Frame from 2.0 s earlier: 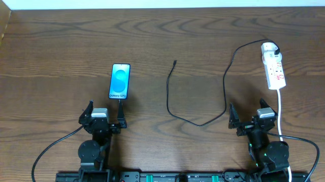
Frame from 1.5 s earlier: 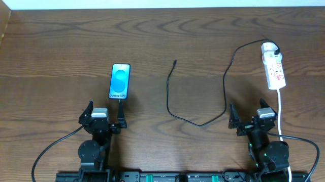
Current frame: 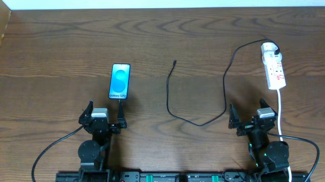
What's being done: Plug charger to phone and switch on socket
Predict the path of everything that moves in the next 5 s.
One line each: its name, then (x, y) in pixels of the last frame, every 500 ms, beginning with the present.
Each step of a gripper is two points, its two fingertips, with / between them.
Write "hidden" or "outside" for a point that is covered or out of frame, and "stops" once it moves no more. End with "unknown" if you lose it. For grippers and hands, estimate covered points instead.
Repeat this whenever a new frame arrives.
left gripper: (91, 100)/(120, 100) (91, 100)/(120, 100) (92, 100)/(120, 100) (93, 101)/(121, 101) (93, 99)/(121, 99) (91, 87)/(121, 87) (93, 75)/(123, 75) (93, 63)/(123, 63) (94, 58)/(125, 58) (97, 56)/(127, 56) (100, 55)/(129, 55)

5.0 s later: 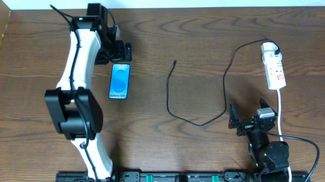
blue-screen Galaxy phone: (119, 81) (119, 81) (119, 81) (119, 81) (119, 81) (119, 81) (119, 82) (120, 83) (126, 84) (131, 84) (142, 82)
left gripper: (100, 55)/(129, 55) (102, 66)/(131, 66) (103, 71)/(131, 71) (105, 76)/(132, 76) (106, 77)/(131, 77) (107, 78)/(130, 78) (109, 80)/(129, 79) (110, 82)/(131, 80) (116, 85)/(136, 79) (123, 88)/(142, 77) (135, 88)/(151, 73)

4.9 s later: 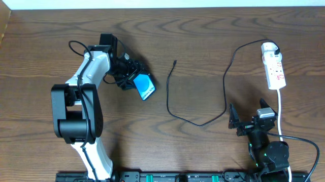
blue-screen Galaxy phone: (140, 82) (150, 81) (156, 76) (157, 75) (157, 75) (157, 75) (157, 74) (158, 76) (160, 80) (155, 81) (150, 80)
left gripper: (133, 88)/(149, 74) (145, 87)/(156, 69) (154, 85)/(159, 64) (156, 85)/(159, 63) (156, 85)/(159, 63) (156, 85)/(159, 63) (156, 85)/(159, 62) (157, 87)/(160, 65) (158, 90)/(164, 68) (152, 91)/(161, 70) (146, 90)/(156, 70)

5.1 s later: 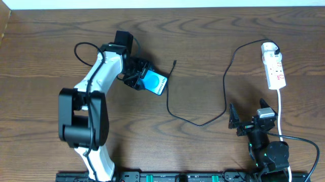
blue-screen Galaxy phone: (149, 80) (153, 76) (153, 75) (153, 85) (153, 86) stops
left gripper: (145, 89)/(155, 70) (147, 85)/(158, 66) (148, 84)/(159, 65) (148, 83)/(160, 66) (137, 85)/(158, 62) (136, 87)/(160, 65) (137, 89)/(162, 68) (139, 92)/(165, 72) (140, 93)/(165, 74) (142, 93)/(162, 77) (143, 92)/(159, 78)
right gripper: (231, 103)/(262, 99) (230, 102)/(260, 97) (221, 87)/(246, 82) (194, 76)/(200, 73) (188, 75)/(190, 75) (189, 77)/(191, 77) (190, 79)/(193, 79) (192, 81)/(195, 81) stops

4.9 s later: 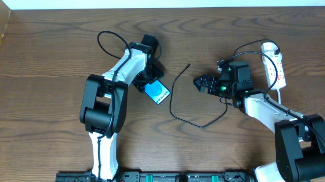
blue-screen Galaxy phone: (152, 87) (151, 86) (149, 88) (147, 89) (146, 91) (145, 92) (145, 92) (145, 92) (145, 92) (147, 93) (149, 89)
left gripper: (144, 93)/(159, 78) (142, 92)/(158, 77) (140, 93)/(156, 79) (137, 93)/(154, 80) (136, 96)/(153, 83) (134, 97)/(154, 83) (134, 97)/(154, 83) (136, 98)/(154, 84) (136, 98)/(154, 85) (138, 99)/(156, 86) (143, 97)/(157, 81)

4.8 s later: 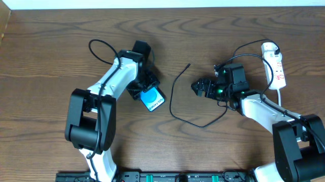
blue-screen Galaxy phone: (147, 93) (151, 84) (156, 75) (159, 71) (160, 70) (159, 70) (158, 70) (161, 71) (166, 70) (175, 67) (184, 64)
left gripper: (138, 100)/(156, 86) (148, 94)/(158, 75) (157, 87)/(161, 64) (161, 82)/(163, 59) (161, 81)/(164, 58) (161, 81)/(163, 58) (160, 82)/(163, 59) (162, 82)/(165, 60) (164, 82)/(167, 61) (166, 82)/(168, 61) (167, 81)/(170, 62)
right gripper: (191, 86)/(193, 86) (191, 86)/(193, 86) (191, 85)/(193, 86) (191, 85)/(193, 86) (191, 85)/(194, 85) (189, 82)/(192, 83) (181, 73)/(184, 74) (170, 70)/(173, 72) (170, 71)/(173, 72) (179, 66)/(181, 68) (187, 62)/(189, 65)

